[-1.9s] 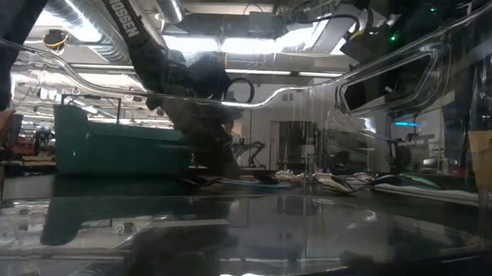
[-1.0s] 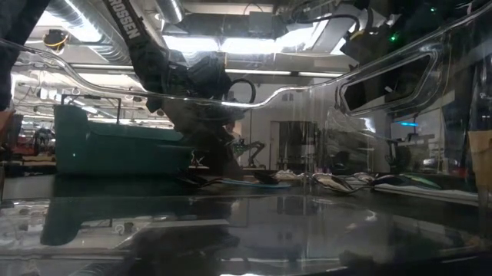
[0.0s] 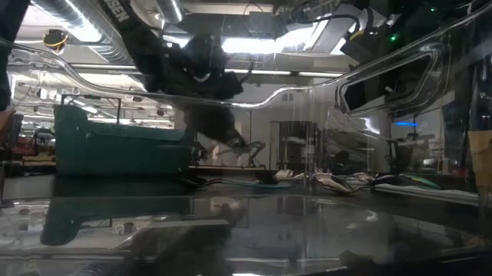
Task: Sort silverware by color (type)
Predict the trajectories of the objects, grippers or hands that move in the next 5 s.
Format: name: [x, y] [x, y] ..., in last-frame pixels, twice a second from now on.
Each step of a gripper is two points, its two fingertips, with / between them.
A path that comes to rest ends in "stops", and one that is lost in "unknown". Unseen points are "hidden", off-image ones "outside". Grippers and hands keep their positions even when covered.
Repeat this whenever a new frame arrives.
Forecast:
metal spoon with orange handle: [267, 143] [268, 79] [223, 25] [162, 4] [190, 31] [221, 62] [218, 71] [200, 154] [192, 180] [192, 185] [192, 189]
robot's left gripper: [248, 147]/[248, 147] [256, 87]/[256, 86] [230, 27]/[227, 21] outside [173, 47]/[168, 38] [165, 90]/[159, 83] [153, 102]/[147, 96] [157, 105]/[147, 96] [165, 108]/[149, 92] [172, 95]/[158, 80] [172, 61]/[156, 39]

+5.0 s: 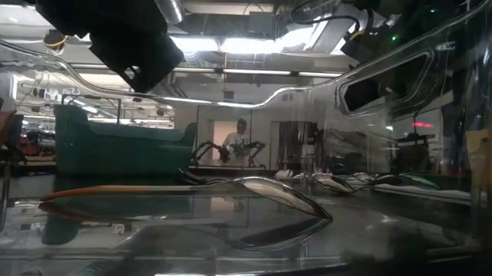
robot's left gripper: [172, 61]/[156, 39] [210, 32]/[199, 15] [246, 64]/[243, 56] [253, 75]/[252, 69] stops
robot's right gripper: [341, 111]/[345, 112] [341, 111]/[345, 112] [349, 108]/[353, 114] [376, 95]/[382, 105] [397, 129]/[405, 137] [401, 170]/[409, 175] [406, 176]/[415, 180] [413, 150]/[420, 156] outside [405, 105]/[411, 113] [391, 156]/[400, 158]

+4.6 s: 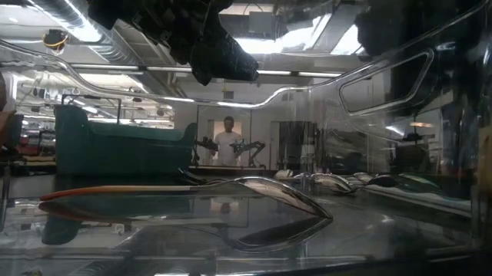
dark purple spoon: [397, 182] [397, 182] [397, 182] [397, 182] [395, 182] [391, 182] [390, 182] [391, 179] [396, 155] [401, 121] hidden
robot's right gripper: [393, 111]/[401, 118] [395, 164]/[405, 166] [399, 191]/[409, 191] [393, 193]/[403, 193] [385, 182]/[396, 182] [375, 181]/[387, 183] [377, 198]/[390, 198] [384, 202]/[386, 202] [398, 170]/[398, 170] [434, 74]/[434, 74] outside

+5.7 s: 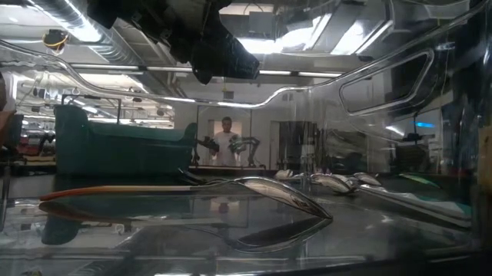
robot's left gripper: [255, 74]/[254, 67] [255, 73]/[254, 67] [255, 74]/[254, 67] [255, 74]/[254, 67] [255, 74]/[254, 67] [255, 74]/[254, 67] [255, 74]/[254, 67] [261, 64]/[261, 57] [280, 47]/[281, 38] [262, 82]/[263, 76] [255, 114]/[255, 111]
robot's right gripper: outside outside outside outside outside outside outside outside outside [443, 66]/[442, 71] [419, 51]/[418, 57]

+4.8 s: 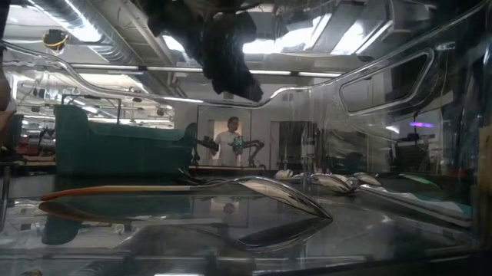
fork with blue handle: [231, 182] [231, 182] [231, 182] [231, 182] [231, 182] [231, 182] [228, 177] [220, 165] [197, 96] [113, 59] hidden
robot's left gripper: [258, 98]/[259, 94] [250, 136]/[250, 134] [240, 161]/[240, 160] [237, 163]/[236, 163] [236, 167]/[235, 168] [231, 189]/[229, 190] [229, 190]/[229, 190] [221, 162]/[221, 162] [206, 98]/[206, 97] [131, 56]/[132, 55] outside
robot's right gripper: [422, 54]/[420, 60] [418, 51]/[417, 57] [418, 51]/[417, 57] [418, 51]/[417, 57] [418, 51]/[417, 57] [415, 50]/[413, 57] [410, 50]/[409, 56] [386, 64]/[388, 68] [360, 83]/[364, 85] [349, 85]/[352, 86] [350, 85]/[353, 87]

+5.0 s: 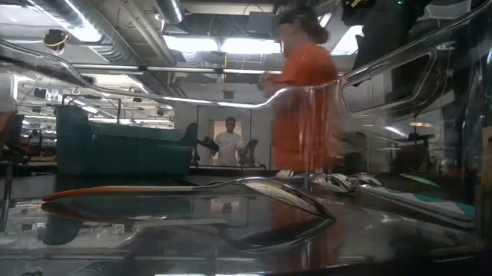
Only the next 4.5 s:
robot's left gripper: outside outside outside outside outside outside outside [46, 36]/[47, 32] [81, 48]/[82, 46] [84, 49]/[85, 47]
robot's right gripper: [350, 85]/[353, 87] [350, 85]/[353, 87] [350, 85]/[353, 87] [350, 85]/[353, 87] [350, 85]/[353, 87] [343, 82]/[346, 83] [325, 99]/[329, 101] [325, 143]/[330, 143] [332, 176]/[337, 176] [322, 175]/[327, 175]

